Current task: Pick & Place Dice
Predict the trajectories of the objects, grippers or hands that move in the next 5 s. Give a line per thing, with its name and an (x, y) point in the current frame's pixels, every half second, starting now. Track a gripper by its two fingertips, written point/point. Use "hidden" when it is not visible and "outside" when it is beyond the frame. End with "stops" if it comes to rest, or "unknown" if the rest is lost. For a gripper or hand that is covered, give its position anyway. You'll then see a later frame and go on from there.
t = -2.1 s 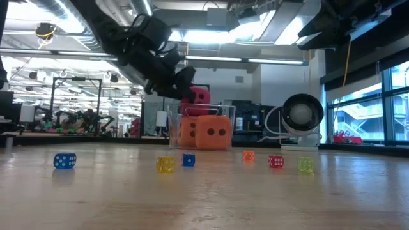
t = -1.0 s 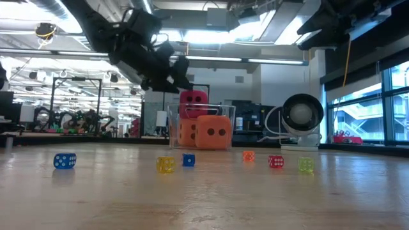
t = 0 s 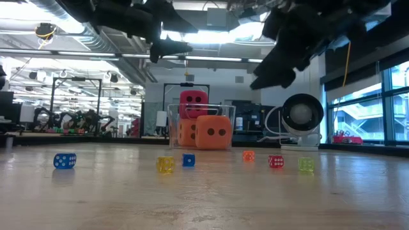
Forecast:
small orange die: (249, 156) (249, 156) (246, 146) (239, 123) (233, 99) (226, 89) (220, 100) hidden hidden hidden (217, 115)
robot's left gripper: (194, 46)/(198, 30) (157, 69)/(159, 49) (139, 75)/(142, 56) (139, 76)/(143, 56) (138, 76)/(143, 56) (116, 79)/(118, 56) (96, 104)/(92, 87) (86, 138)/(78, 128) (75, 150)/(62, 144) (89, 145)/(73, 141) (90, 144)/(74, 141)
robot's right gripper: (256, 75)/(252, 88) (253, 125)/(249, 129) (252, 152)/(246, 151) (253, 162)/(247, 160) (253, 154)/(251, 153) (222, 50)/(223, 51) (215, 86)/(216, 86) (217, 112)/(218, 112) (212, 108)/(213, 109) (214, 113)/(215, 114) (214, 114)/(216, 115)

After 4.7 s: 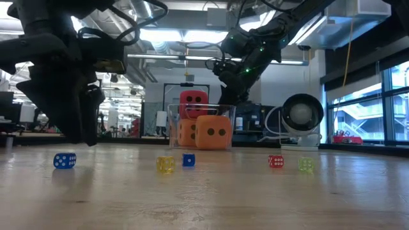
small rounded blue die: (65, 161) (65, 161) (65, 161) (65, 161) (65, 161) (76, 154) (123, 121) (175, 89) hidden hidden hidden
robot's left gripper: (91, 145)/(77, 141) (89, 144)/(72, 141) (88, 143)/(64, 137) (73, 171)/(33, 170) (61, 169)/(33, 170) (61, 158)/(54, 158) (117, 123)/(116, 123) (177, 85)/(178, 85) (184, 103)/(184, 102) (184, 119)/(185, 119) (183, 119)/(185, 119)
robot's right gripper: (215, 115)/(216, 115) (214, 114)/(216, 115) (212, 84)/(217, 88) (212, 82)/(218, 88) (212, 82)/(218, 88) (213, 75)/(219, 82) (236, 46)/(240, 54) (253, 60)/(258, 68) stops

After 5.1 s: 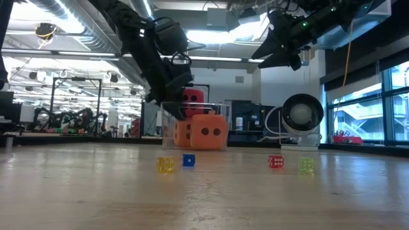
small green die: (306, 165) (306, 165) (306, 165) (306, 165) (306, 165) (306, 165) (310, 165) (307, 148) (264, 65) (228, 60) (210, 102)
robot's left gripper: (183, 119)/(185, 119) (183, 119)/(185, 119) (183, 119)/(185, 119) (183, 119)/(186, 119) (183, 119)/(187, 118) (183, 119)/(187, 118) (182, 119)/(187, 118) (184, 113)/(189, 112) (192, 54)/(196, 50) (190, 27)/(192, 20) (171, 68)/(172, 62)
robot's right gripper: (252, 59)/(258, 67) (252, 59)/(258, 67) (249, 43)/(250, 55) (263, 38)/(257, 55) (297, 100)/(280, 109) (312, 140)/(286, 141) (321, 175)/(298, 170) (314, 155)/(309, 155) (263, 66)/(263, 67) (225, 59)/(226, 60) (210, 104)/(211, 104)

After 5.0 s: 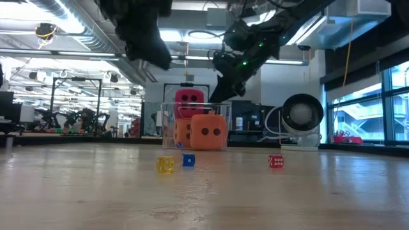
small yellow die: (166, 165) (166, 165) (166, 165) (166, 165) (166, 165) (166, 165) (166, 165) (166, 165) (166, 165) (165, 159) (163, 143)
robot's left gripper: (171, 68)/(172, 62) (174, 112)/(176, 108) (167, 145)/(166, 142) (161, 144)/(158, 140) (161, 145)/(155, 139) (161, 146)/(156, 139) (179, 128)/(171, 118) (175, 128)/(167, 118) (172, 148)/(160, 145) (168, 170)/(154, 170) (165, 170)/(161, 170)
robot's right gripper: (210, 104)/(211, 104) (212, 117)/(213, 118) (212, 118)/(214, 119) (213, 118)/(214, 119) (212, 118)/(215, 119) (212, 118)/(216, 119) (216, 73)/(221, 75) (217, 73)/(223, 75) (219, 75)/(225, 77) (220, 75)/(225, 78) (220, 65)/(225, 68)

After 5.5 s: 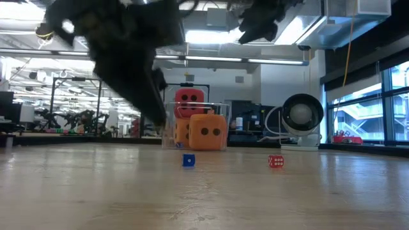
large orange die: (208, 132) (208, 132) (208, 132) (208, 132) (201, 132) stops
small orange die: (211, 113) (211, 113) (211, 113) (211, 113) (202, 111) (193, 111) stops
small rounded blue die: (180, 146) (180, 146) (180, 146) (179, 146) (173, 145) (171, 145) (167, 146) stops
small red die: (276, 162) (276, 162) (276, 162) (276, 162) (276, 162) (276, 162) (276, 162) (265, 134) (242, 94) (227, 99) (212, 102)
robot's left gripper: (163, 123)/(161, 121) (195, 56)/(196, 53) (183, 96)/(184, 95) (185, 122)/(186, 121) (180, 128)/(181, 128) (177, 128)/(179, 129) (178, 128)/(180, 128) (180, 118)/(183, 117) (185, 59)/(189, 56) (180, 58)/(182, 51) (178, 58)/(181, 52)
robot's right gripper: (240, 31)/(240, 42) (263, 52)/(256, 68) (272, 64)/(265, 82) (277, 96)/(269, 110) (291, 162)/(278, 163) (278, 162)/(271, 161) (277, 162)/(274, 162) (272, 145)/(270, 146) (237, 58)/(237, 61) (221, 71)/(222, 72) (212, 103)/(213, 103)

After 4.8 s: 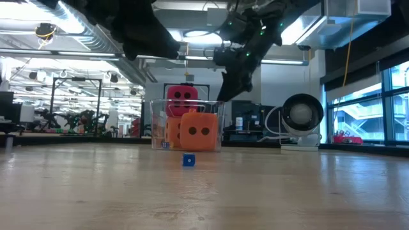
large orange die: (199, 132) (199, 132) (203, 132) (205, 132) stops
clear plastic bin: (187, 125) (187, 125) (191, 125) (193, 125) stops
robot's left gripper: (179, 53)/(180, 45) (183, 77)/(186, 73) (187, 80)/(191, 76) (191, 99)/(195, 96) (190, 103)/(196, 99) (191, 104)/(192, 99) (188, 106)/(186, 102) (188, 132)/(185, 130) (187, 147)/(179, 142) (188, 149)/(183, 146) (189, 168)/(183, 170)
robot's right gripper: (219, 102)/(220, 103) (211, 112)/(212, 112) (209, 121)/(211, 122) (210, 122)/(212, 122) (210, 122)/(212, 122) (209, 97)/(213, 98) (217, 39)/(220, 44) (236, 34)/(238, 41) (246, 42)/(248, 49) stops

